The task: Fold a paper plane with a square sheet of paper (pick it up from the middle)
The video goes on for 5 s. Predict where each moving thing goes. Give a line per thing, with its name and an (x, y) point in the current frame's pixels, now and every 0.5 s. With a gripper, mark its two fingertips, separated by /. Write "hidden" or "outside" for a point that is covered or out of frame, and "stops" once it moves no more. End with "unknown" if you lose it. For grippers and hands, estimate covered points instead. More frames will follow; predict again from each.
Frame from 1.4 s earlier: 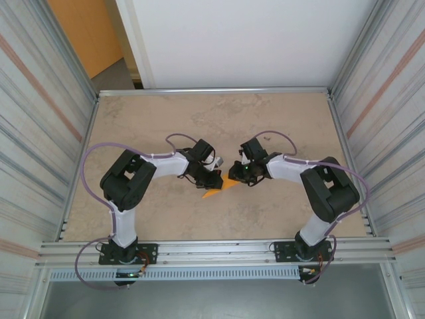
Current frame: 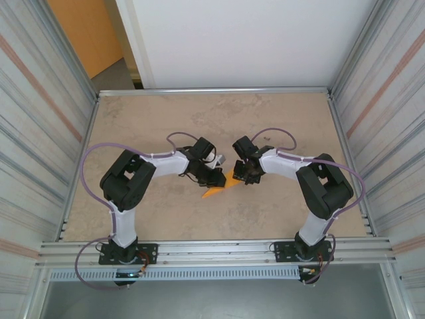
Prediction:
robot's left gripper: (224, 187)/(225, 186) (226, 185)/(227, 185) (225, 187)/(226, 187) (225, 187)/(226, 187) (225, 188)/(226, 188) (226, 188)/(226, 188) (226, 187)/(226, 187) (225, 185)/(226, 185) (226, 186)/(226, 186) (221, 191)/(222, 191) (216, 196)/(217, 196)
robot's right gripper: (237, 177)/(244, 179) (237, 177)/(244, 179) (238, 175)/(247, 178) (232, 172)/(233, 172) (233, 178)/(234, 179) (256, 173)/(257, 174) (235, 174)/(235, 174) (233, 176)/(233, 176) stops

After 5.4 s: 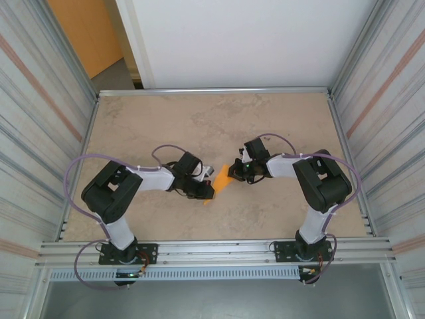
orange paper plane: (222, 180) (222, 180) (223, 179) (225, 179) (226, 179) (226, 179) (226, 179) (226, 179) (226, 178) (225, 178) (214, 173)
robot's left gripper: (213, 199)/(214, 199) (209, 203)/(209, 203) (200, 212)/(200, 212) (185, 176)/(196, 175) (168, 167)/(188, 166) (167, 169)/(187, 167) (167, 169)/(187, 167) (167, 170)/(188, 168) (168, 170)/(188, 168) (167, 170)/(187, 167) (161, 164)/(179, 157)
robot's right gripper: (229, 175)/(230, 175) (229, 175)/(229, 175) (229, 173)/(230, 173) (229, 158)/(241, 162) (218, 163)/(234, 169) (218, 171)/(234, 176) (219, 173)/(234, 179) (220, 174)/(233, 179) (226, 177)/(233, 181) (230, 178)/(230, 178) (214, 159)/(214, 159)

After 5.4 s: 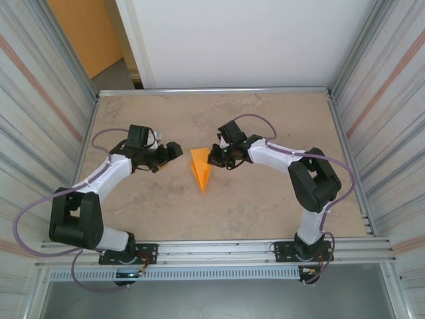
orange paper plane: (201, 167) (211, 171) (212, 172) (212, 172) (212, 169) (212, 165) (213, 165) (214, 166) stops
robot's left gripper: (168, 162)/(182, 153) (188, 175)/(198, 169) (198, 174)/(206, 169) (203, 172)/(207, 170) (202, 169)/(203, 169) (201, 164)/(201, 164) (202, 167)/(203, 167) (199, 171)/(201, 170) (198, 163)/(202, 162) (209, 171)/(213, 170) (211, 174)/(217, 172)
robot's right gripper: (209, 162)/(209, 162) (219, 169)/(219, 170) (219, 169)/(219, 169) (219, 169)/(219, 169) (221, 165)/(221, 165) (222, 161)/(223, 161) (224, 165)/(225, 165) stops

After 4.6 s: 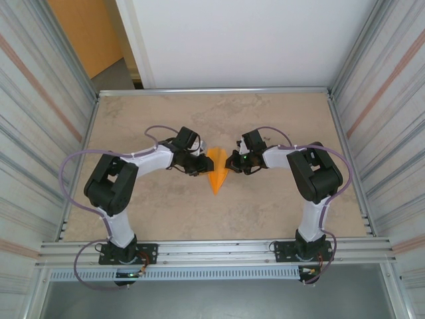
orange paper plane: (216, 167) (216, 168) (216, 168) (216, 169) (216, 169) (216, 169) (215, 169) (209, 159) (200, 147) (199, 144) (200, 143)
robot's left gripper: (209, 172)/(214, 170) (212, 175)/(218, 173) (212, 178)/(220, 176) (212, 177)/(222, 174) (212, 177)/(218, 176) (213, 178)/(218, 177) (216, 178)/(218, 178) (200, 158)/(201, 158) (196, 149)/(196, 150) (193, 150)/(197, 151) (192, 150)/(199, 151)
robot's right gripper: (225, 166)/(225, 167) (225, 167)/(225, 167) (222, 163)/(223, 163) (222, 163)/(222, 163) (222, 163)/(222, 163) (222, 163)/(222, 164) (222, 163)/(225, 164) (233, 147)/(249, 154) (240, 152)/(259, 160) stops

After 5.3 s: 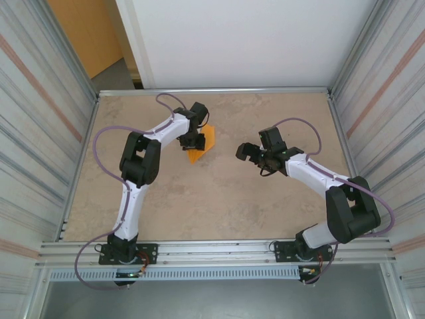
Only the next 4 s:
robot's left gripper: (191, 150)/(199, 150) (190, 147)/(198, 145) (191, 145)/(199, 144) (177, 126)/(193, 123) (132, 151)/(155, 145) (117, 157)/(141, 152) (124, 148)/(147, 147) (131, 150)/(153, 151) (130, 150)/(152, 150)
robot's right gripper: (240, 153)/(260, 161) (240, 154)/(260, 162) (241, 154)/(260, 162) (256, 140)/(278, 147) (302, 141)/(325, 153) (303, 154)/(325, 163) (292, 147)/(314, 152) (287, 146)/(308, 150) (286, 146)/(308, 149)

